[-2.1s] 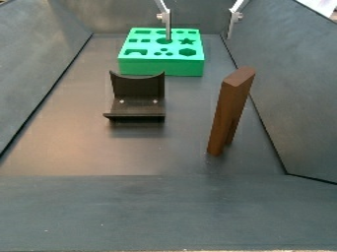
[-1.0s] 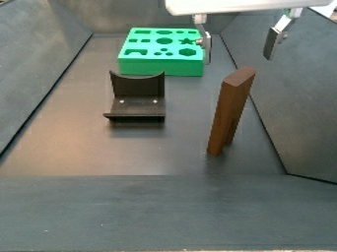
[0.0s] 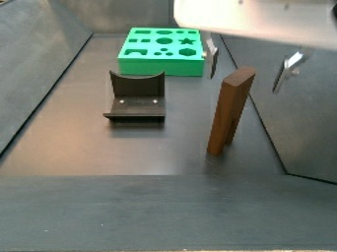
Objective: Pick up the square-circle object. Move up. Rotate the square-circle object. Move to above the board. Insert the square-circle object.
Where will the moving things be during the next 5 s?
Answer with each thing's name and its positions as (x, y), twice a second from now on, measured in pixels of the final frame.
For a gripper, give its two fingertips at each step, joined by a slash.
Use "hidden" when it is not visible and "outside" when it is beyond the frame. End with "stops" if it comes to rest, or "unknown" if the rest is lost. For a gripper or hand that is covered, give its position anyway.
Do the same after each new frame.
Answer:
brown square-circle peg: (230, 109) (231, 111) (232, 111) (233, 111) (238, 99) (238, 76) (223, 38) (221, 32) (219, 26) (220, 26) (220, 40)
gripper: (214, 76)/(271, 87) (212, 93)/(264, 108) (225, 97)/(248, 104) (225, 96)/(248, 102) (228, 83)/(253, 90) (230, 61)/(255, 67) (215, 11)/(238, 16) outside/(233, 1) outside/(232, 0) outside/(232, 0) (208, 27)/(228, 27)

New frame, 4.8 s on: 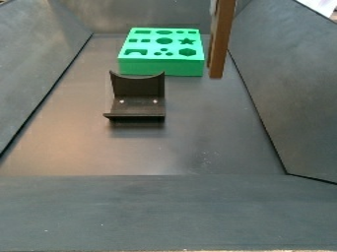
brown square-circle peg: (222, 29) (216, 57) (214, 69) (213, 74) (213, 74) (213, 74) (213, 74) (213, 74) (213, 74) (213, 72) (209, 59)
gripper: (210, 14)/(231, 14) (206, 46)/(225, 46) (191, 61)/(231, 61) (193, 36)/(237, 37) (196, 24)/(242, 27) (198, 22)/(242, 31) (202, 20)/(238, 33) (208, 19)/(232, 34) (214, 19)/(225, 35) (213, 33)/(222, 50) (211, 58)/(216, 69)

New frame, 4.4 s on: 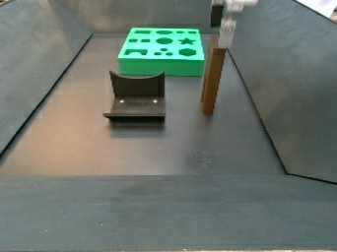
brown square-circle peg: (213, 74) (210, 62) (207, 49) (204, 34) (202, 11) (198, 1) hidden hidden hidden hidden (183, 0)
gripper: (214, 28)/(223, 45) (210, 53)/(218, 72) (207, 43)/(210, 51) (205, 12)/(208, 19) outside outside outside outside outside outside outside

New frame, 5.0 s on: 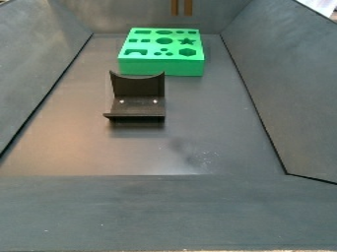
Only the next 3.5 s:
brown square-circle peg: (183, 0) (184, 0) (186, 0) (188, 0) (188, 1) (189, 1) (190, 7) (190, 15)
gripper: outside outside outside outside outside outside (184, 4)/(196, 4) (183, 14)/(195, 14)

